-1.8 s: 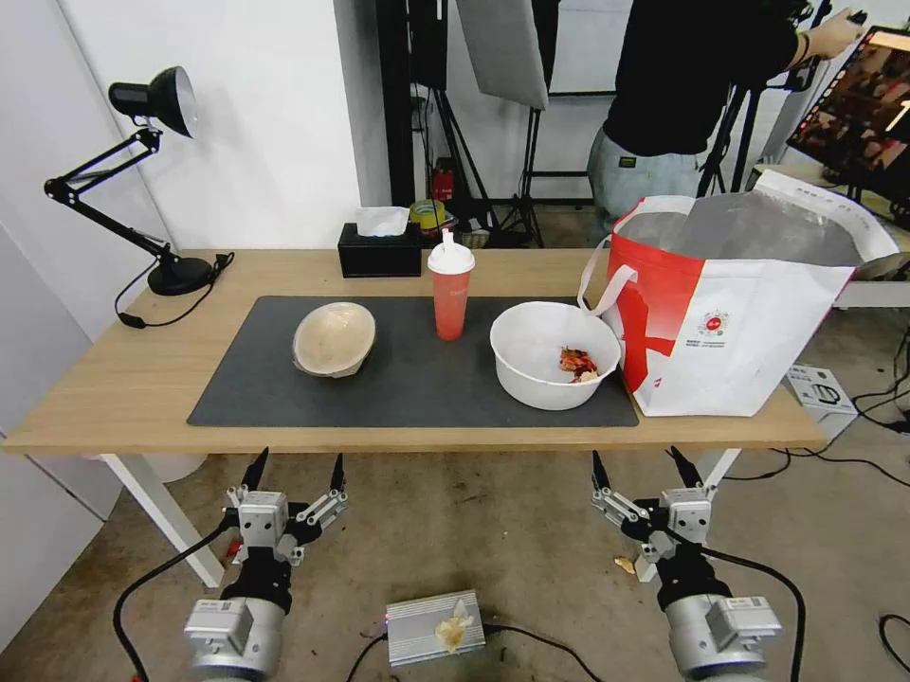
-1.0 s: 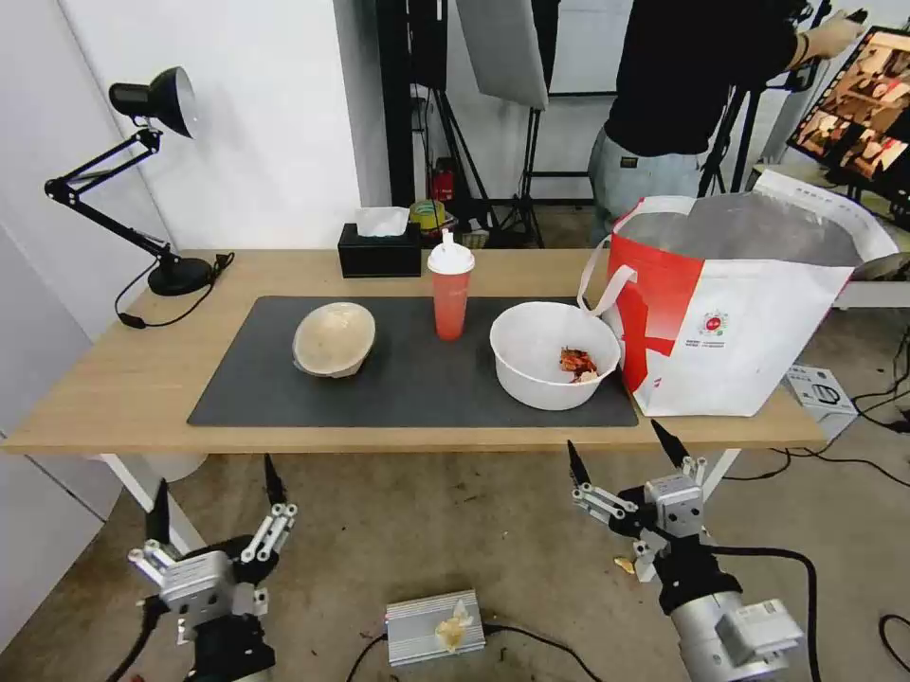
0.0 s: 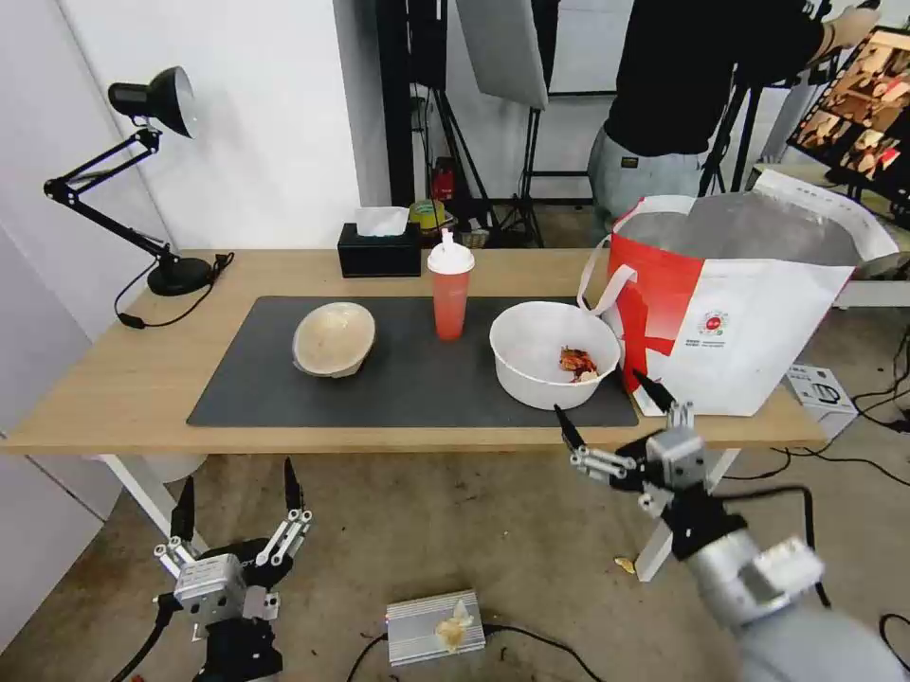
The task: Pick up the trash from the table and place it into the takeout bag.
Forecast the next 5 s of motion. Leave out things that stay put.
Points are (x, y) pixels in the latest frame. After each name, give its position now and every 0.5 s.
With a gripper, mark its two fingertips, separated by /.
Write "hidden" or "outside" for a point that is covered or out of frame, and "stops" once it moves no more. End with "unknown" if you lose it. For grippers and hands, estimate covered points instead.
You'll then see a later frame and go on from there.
robot's right gripper: (636, 371)/(558, 406) (612, 339)/(544, 385) (570, 325)/(525, 385) (582, 323)/(547, 379) (595, 321)/(561, 373) (567, 323)/(537, 374) (554, 344)/(527, 397) (555, 351)/(531, 402) (555, 348)/(531, 398) (556, 352)/(533, 401) (550, 370)/(539, 394)

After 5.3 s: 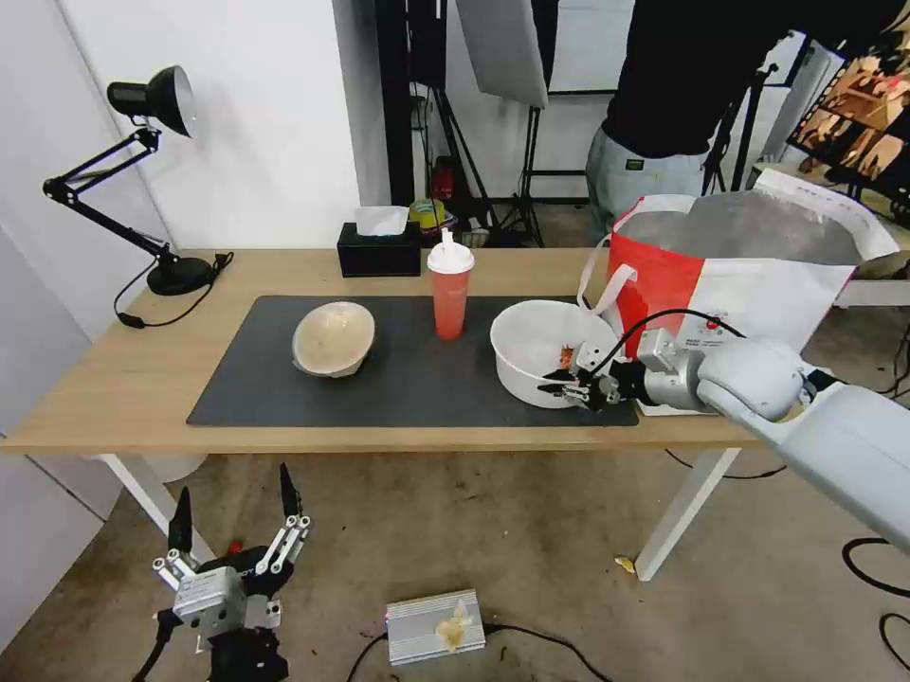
white plastic food bowl: (555, 354) (550, 354) (545, 355) (535, 344) (531, 303) (543, 239) (564, 184) (616, 165) (674, 188) (687, 185) (689, 153)
red and white takeout bag: (731, 294) (734, 294) (737, 294) (739, 294) (739, 294) (738, 294) (738, 294) (739, 296) (746, 297) (761, 300) (761, 297)
robot's right gripper: (545, 380)/(542, 387) (543, 391)/(543, 391) (534, 390)/(534, 390) (517, 373)/(517, 374) (512, 317)/(512, 318) (525, 246)/(525, 246) (552, 182)/(552, 182) (596, 174)/(596, 174) (662, 191)/(662, 192) (668, 186)/(668, 186) (668, 160)/(668, 160)

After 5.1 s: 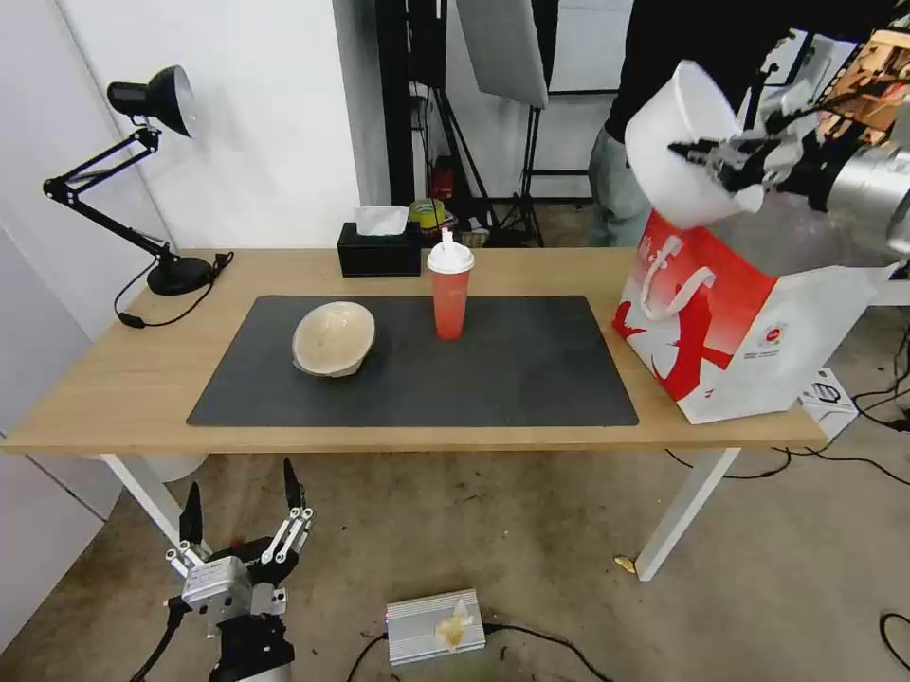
white plastic food bowl: (690, 146) (723, 123) (737, 167) (719, 212) (687, 248) (668, 256) (654, 257) (644, 253) (633, 250) (633, 256) (634, 261)
red and white takeout bag: (761, 297) (755, 294) (756, 296) (755, 294) (751, 292) (746, 289) (740, 286) (734, 282) (721, 278) (716, 276) (713, 276)
robot's left gripper: (194, 491)/(289, 463) (196, 489)/(290, 462) (196, 488)/(290, 462) (188, 491)/(283, 462) (184, 492)/(280, 462) (179, 491)/(276, 462) (179, 494)/(276, 463) stops
robot's right gripper: (676, 139)/(676, 139) (714, 106)/(713, 106) (723, 161)/(722, 161) (705, 221)/(704, 221) (670, 256)/(670, 256) (652, 270)/(652, 270) (635, 251)/(635, 251) (629, 241)/(629, 241) (618, 230)/(618, 230) stops

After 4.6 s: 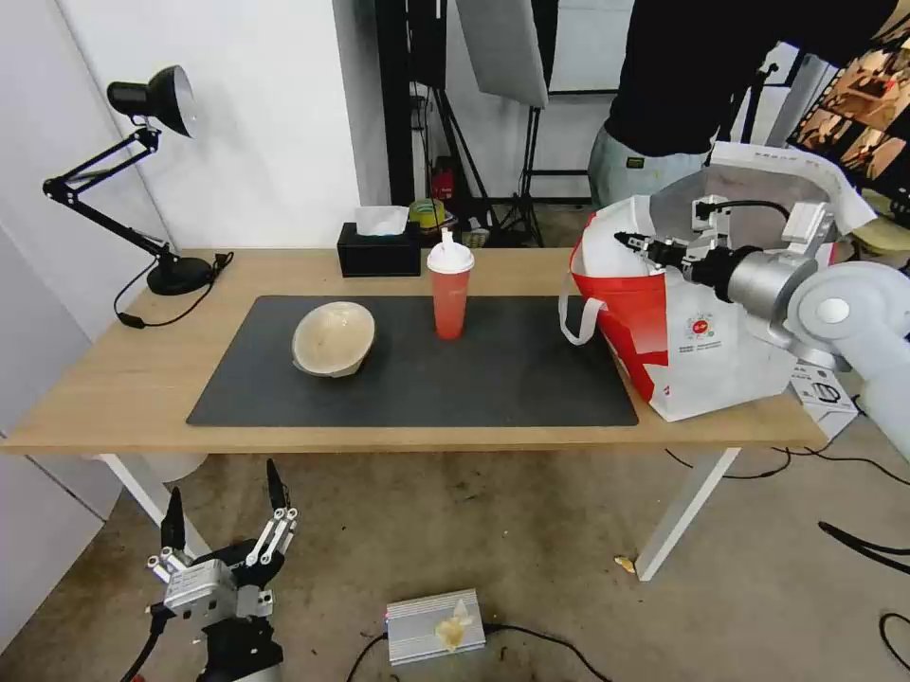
red and white takeout bag: (715, 276) (712, 276) (727, 284) (738, 290) stops
robot's left gripper: (175, 496)/(272, 465) (176, 498)/(273, 466) (177, 498)/(275, 466) (178, 495)/(276, 464) (177, 494)/(275, 463) (171, 491)/(270, 459) (160, 488)/(261, 455) (154, 488)/(254, 452) (158, 487)/(257, 452) (163, 489)/(262, 454) (165, 490)/(263, 456)
robot's right gripper: (619, 235)/(619, 235) (625, 237)/(625, 237) (652, 233)/(629, 230) (684, 226)/(634, 226) (705, 185)/(651, 186) (768, 113)/(699, 110) (805, 144)/(711, 138) (740, 277)/(649, 278) (716, 372)/(626, 371) (690, 426)/(603, 430) (684, 457)/(599, 463)

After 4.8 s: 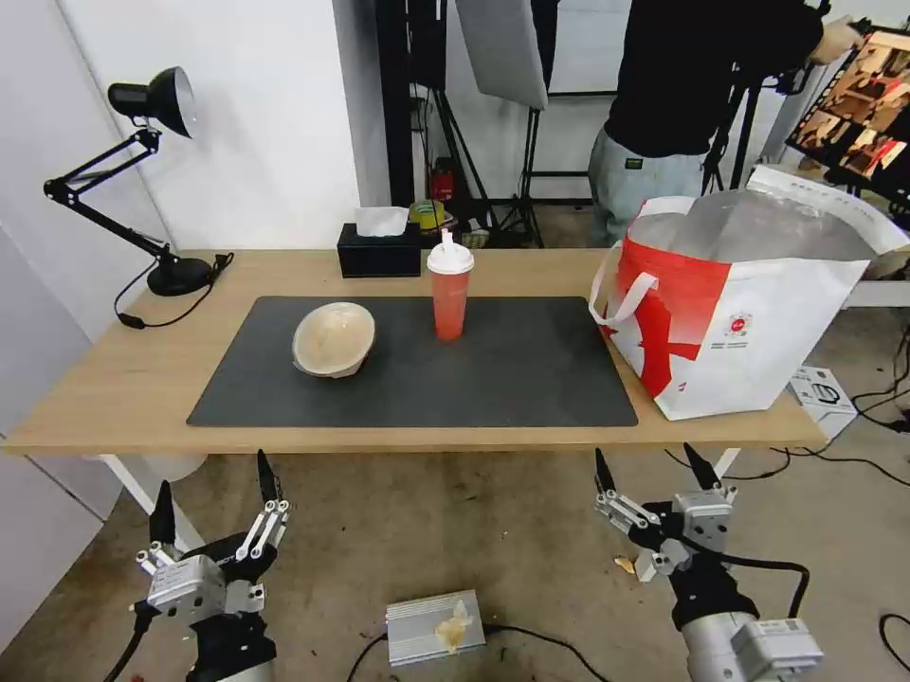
robot's right gripper: (685, 448)/(599, 454) (681, 466)/(597, 472) (670, 449)/(587, 457) (583, 375)/(515, 402) (540, 328)/(482, 363) (497, 287)/(441, 319) (491, 278)/(436, 306) (502, 285)/(448, 311) (511, 287)/(457, 307) (503, 285)/(451, 303) (495, 278)/(445, 295)

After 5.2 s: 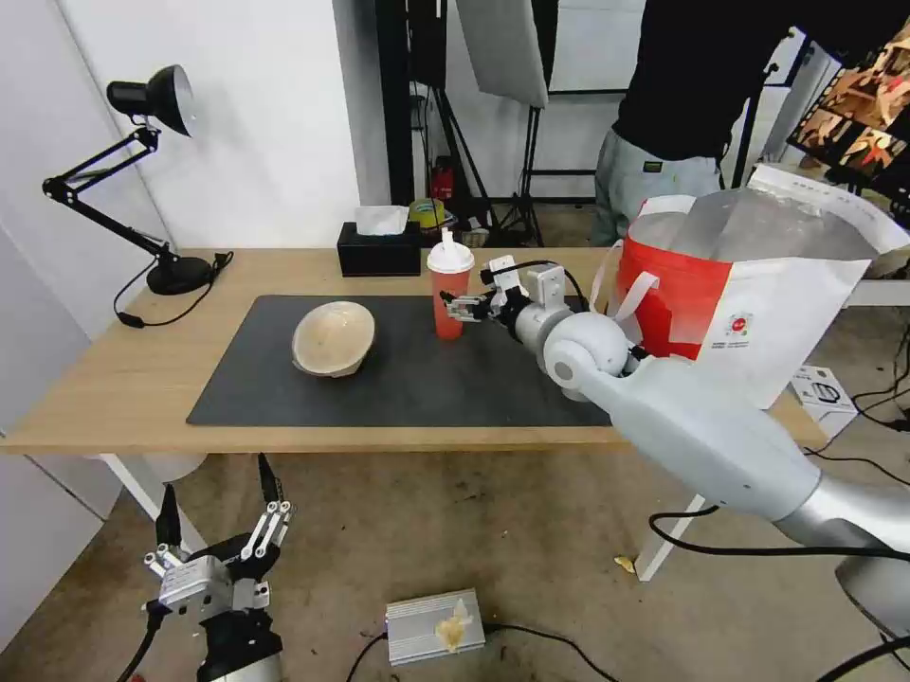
red drink cup with white lid: (449, 288) (449, 288) (449, 288) (449, 288) (449, 288) (449, 288) (446, 288) (446, 286) (462, 256) (502, 197) (557, 153)
robot's left gripper: (169, 494)/(263, 458) (169, 494)/(264, 459) (174, 496)/(267, 462) (177, 496)/(269, 462) (181, 497)/(272, 463) (187, 500)/(276, 466) (190, 499)/(278, 466) (189, 502)/(278, 469) (187, 496)/(277, 464) (187, 488)/(279, 458) (193, 481)/(284, 453)
robot's right gripper: (491, 276)/(441, 292) (486, 276)/(437, 293) (488, 280)/(441, 296) (479, 275)/(432, 291) (478, 275)/(432, 290) (476, 276)/(431, 290) (460, 274)/(417, 287) (454, 284)/(434, 288) (458, 249)/(455, 249) (492, 193)/(489, 193) (548, 147)/(545, 147)

